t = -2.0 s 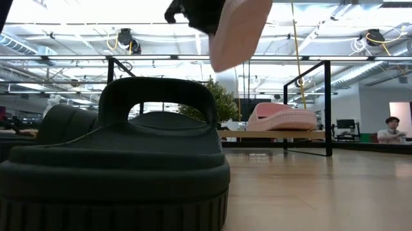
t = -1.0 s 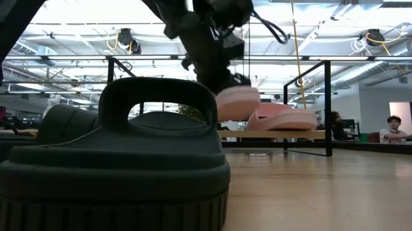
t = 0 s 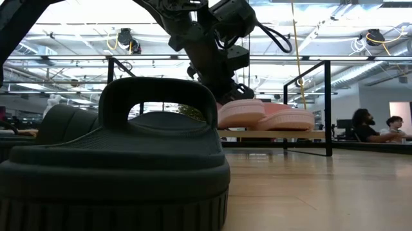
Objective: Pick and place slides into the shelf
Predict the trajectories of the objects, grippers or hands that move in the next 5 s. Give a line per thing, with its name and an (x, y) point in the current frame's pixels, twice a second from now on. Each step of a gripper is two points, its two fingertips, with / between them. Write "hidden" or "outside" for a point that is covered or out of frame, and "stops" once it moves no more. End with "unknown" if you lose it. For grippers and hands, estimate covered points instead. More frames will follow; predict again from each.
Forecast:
pink slide sandal: (239, 113) (241, 113) (242, 115) (244, 118) (246, 118) (250, 117) (249, 117) (253, 114) stops
pink slide sandal: (280, 117) (279, 117) (282, 117) (286, 117) (290, 117) (294, 117) (295, 117) (298, 117) stops
robot's left gripper: (228, 105)/(228, 105) (232, 105)/(232, 105) (233, 114)/(233, 114) (237, 109)/(237, 109) (238, 110)/(238, 110) (242, 109)/(242, 109) (240, 111)/(240, 111) (244, 107)/(244, 107) (243, 109)/(243, 109) (245, 114)/(247, 115) (242, 114)/(248, 118)

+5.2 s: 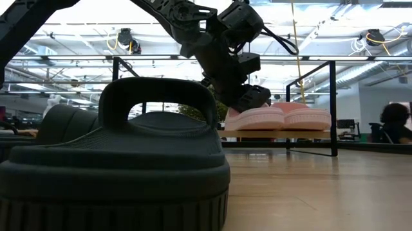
robot's left gripper: (241, 113)/(249, 118) (241, 109)/(250, 114) (241, 96)/(251, 101) (233, 64)/(242, 68) (198, 37)/(202, 36) (166, 2)/outside (113, 18)/(106, 13) outside outside outside outside
robot's right gripper: outside outside outside outside outside outside outside outside outside (188, 31)/(185, 34) (184, 54)/(183, 54)

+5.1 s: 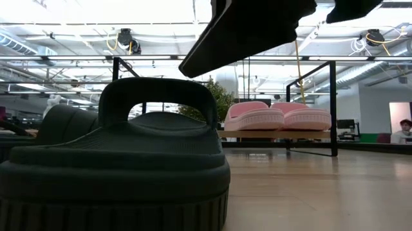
black slide sandal: (122, 164) (123, 161) (142, 152) (164, 141) (187, 130) (174, 54) (177, 42) (195, 80) (199, 98) (196, 104) (203, 106)
black slide sandal: (75, 141) (76, 137) (76, 137) (75, 139) (74, 141) (66, 140) stops
robot's right gripper: (184, 55)/(183, 56) (184, 93)/(183, 90) (182, 87)/(183, 82) (183, 80)/(184, 77) (182, 75)/(182, 74) outside (189, 21)/(189, 21) (205, 60)/(205, 60) (202, 69)/(202, 69) (203, 79)/(203, 79) (208, 86)/(208, 86)

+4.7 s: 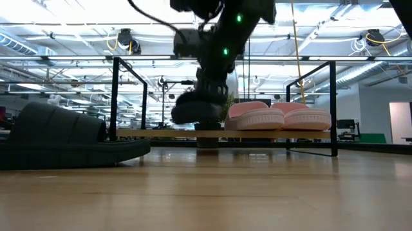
pink slide sandal: (254, 117) (254, 117) (254, 117) (254, 117) (255, 117) (259, 117) (260, 117) stops
black slide sandal: (197, 108) (206, 103) (211, 97) (209, 102) (209, 110) (213, 113) (214, 114) stops
robot's right gripper: (205, 84)/(205, 84) (214, 79)/(214, 79) (216, 76)/(216, 76) (216, 82)/(216, 82) (218, 91)/(218, 91) (222, 93)/(222, 93) (223, 93)/(223, 93) (221, 91)/(221, 91) (223, 93)/(223, 93) (224, 97)/(224, 96) (223, 98)/(223, 97)

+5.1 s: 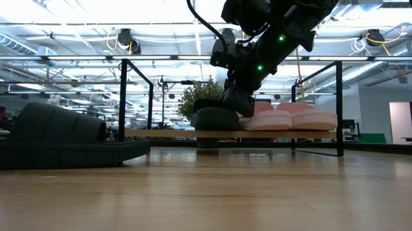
black slide sandal: (63, 141) (63, 141) (63, 141) (63, 141) (63, 141) (63, 141) (63, 141) (64, 141) (74, 130) (102, 74) (131, 18)
robot's left gripper: outside outside outside outside (1, 79)/outside (24, 87)/outside (44, 86)/(19, 99) (57, 107)/(35, 122) (69, 121)/(58, 131) (79, 101)/(79, 101) (153, 2)/(153, 2)
robot's right gripper: (223, 98)/(223, 97) (220, 99)/(221, 98) (218, 102)/(220, 93) (199, 68)/(203, 58) (200, 7)/outside outside outside outside outside outside outside

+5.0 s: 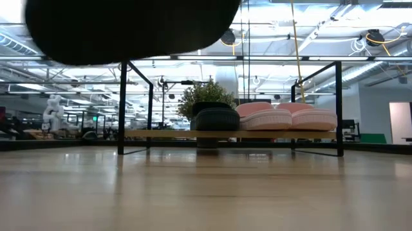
black slide sandal: (131, 18) (166, 34) (164, 59) (165, 66) (168, 66) (175, 40) (189, 7) (189, 0) (206, 1) (205, 6) (196, 19)
robot's left gripper: (153, 2)/(153, 2) (173, 22)/(173, 22) (165, 50)/(165, 50) (160, 64)/(160, 64) (165, 64)/(165, 64) (170, 45)/(170, 45) outside outside outside outside (197, 6)/(197, 6)

